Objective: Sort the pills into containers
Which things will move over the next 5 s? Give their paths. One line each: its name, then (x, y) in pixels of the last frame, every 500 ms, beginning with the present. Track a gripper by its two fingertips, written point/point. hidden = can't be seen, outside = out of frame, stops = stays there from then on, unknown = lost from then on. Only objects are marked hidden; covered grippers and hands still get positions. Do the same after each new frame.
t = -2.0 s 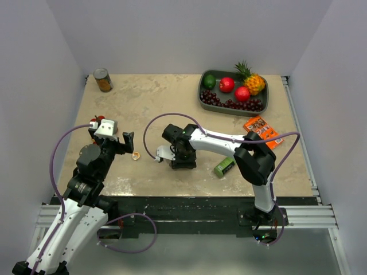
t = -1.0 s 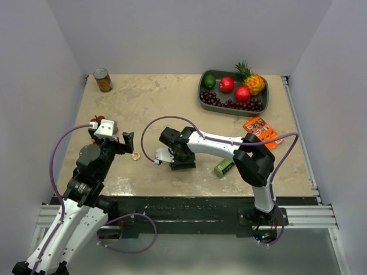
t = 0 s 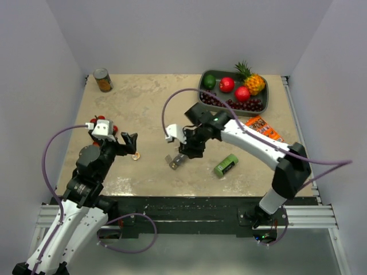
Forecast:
clear pill bottle with yellow pills: hidden (209, 140) (209, 140) (209, 139) (210, 139) (209, 139) (205, 141) (197, 145) (193, 151) stops
small orange and white bottle cap: (136, 156) hidden hidden hidden hidden hidden hidden (172, 142) (180, 145) stops
robot's left gripper: (116, 131)/(136, 133) (130, 156)/(147, 153) (130, 160)/(143, 158) (131, 154)/(141, 153) (132, 157)/(142, 156) (134, 154)/(142, 153) (148, 148)/(155, 147) (172, 144)/(176, 145) (179, 146)/(182, 147) (181, 147)/(184, 148) (182, 147)/(184, 148)
robot's right gripper: (190, 157)/(190, 146) (202, 151)/(201, 139) (203, 151)/(201, 138) (203, 151)/(202, 138) (203, 151)/(202, 138) (203, 150)/(202, 137) (203, 150)/(202, 138) (195, 158)/(194, 146) (193, 161)/(192, 150) stops

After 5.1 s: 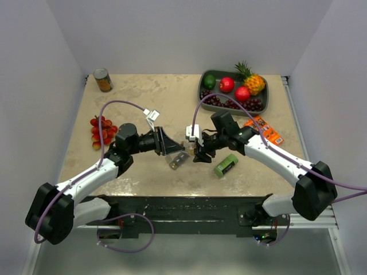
robot's left gripper: (182, 147)/(184, 148) (182, 148)/(185, 148) (183, 148)/(186, 149) (185, 148)/(188, 151) (185, 148)/(189, 153) (181, 146)/(188, 154) (179, 147)/(186, 155) (168, 139)/(177, 148) (166, 133)/(177, 135) (174, 135)/(186, 136) (180, 139)/(190, 141)

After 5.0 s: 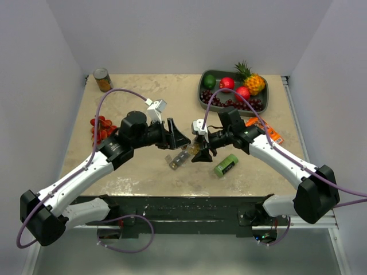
robot's left gripper: (180, 139)/(190, 141) (185, 142)/(193, 143) (186, 143)/(192, 144) (192, 146)/(194, 152) (184, 136)/(193, 152) (167, 130)/(180, 140) (170, 135)/(181, 135) (179, 143)/(190, 142) (189, 144)/(194, 144) (193, 146)/(196, 152) (188, 136)/(192, 152)
robot's right gripper: (192, 160)/(190, 149) (192, 160)/(191, 149) (192, 160)/(191, 149) (195, 166)/(194, 156) (192, 162)/(190, 151) (193, 160)/(191, 149) (195, 158)/(194, 147) (195, 157)/(194, 146) (195, 157)/(195, 146) (197, 162)/(196, 151) (195, 162)/(193, 151)

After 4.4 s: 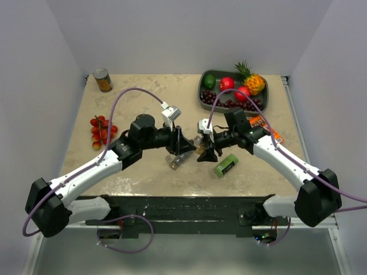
robot's left gripper: (192, 145)/(196, 149) (191, 138)/(194, 153) (176, 131)/(185, 142) (187, 138)/(197, 141) (190, 141)/(195, 144) (191, 133)/(197, 151) (174, 127)/(185, 144) (174, 135)/(186, 139) (178, 137)/(190, 133) (186, 143)/(196, 141) (189, 142)/(196, 144)

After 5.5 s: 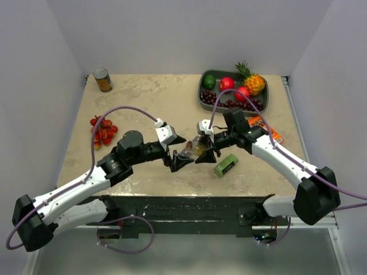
robot's left gripper: (186, 140)/(194, 158) (169, 132)/(182, 142) (183, 141)/(196, 142) (191, 146)/(197, 147) (194, 148)/(199, 153) (187, 146)/(195, 158) (176, 142)/(188, 144) (187, 147)/(196, 148) (190, 147)/(195, 151) (184, 141)/(190, 156) (181, 143)/(187, 151)

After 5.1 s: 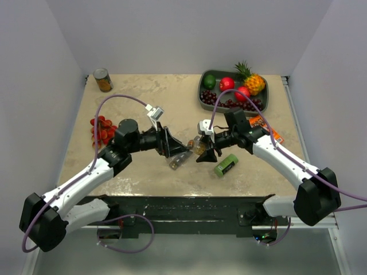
robot's left gripper: (182, 143)/(189, 149) (193, 142)/(198, 144) (195, 144)/(196, 152) (182, 132)/(190, 151) (179, 143)/(192, 146) (191, 146)/(197, 147) (193, 146)/(196, 154) (183, 137)/(193, 155) (185, 146)/(196, 148) (192, 143)/(198, 145) (186, 141)/(193, 161)

